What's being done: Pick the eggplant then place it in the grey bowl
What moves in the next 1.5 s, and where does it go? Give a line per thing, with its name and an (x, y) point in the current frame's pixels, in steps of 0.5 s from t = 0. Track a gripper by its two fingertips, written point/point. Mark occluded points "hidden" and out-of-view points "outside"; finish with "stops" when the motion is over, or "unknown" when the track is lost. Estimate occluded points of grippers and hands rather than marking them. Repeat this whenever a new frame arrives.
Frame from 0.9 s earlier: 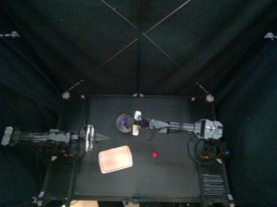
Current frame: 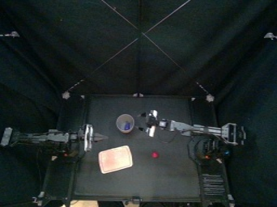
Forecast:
right gripper: (137, 116)/(135, 126) (157, 125)/(156, 135) (169, 130)/(168, 141) (169, 131)/(168, 141)

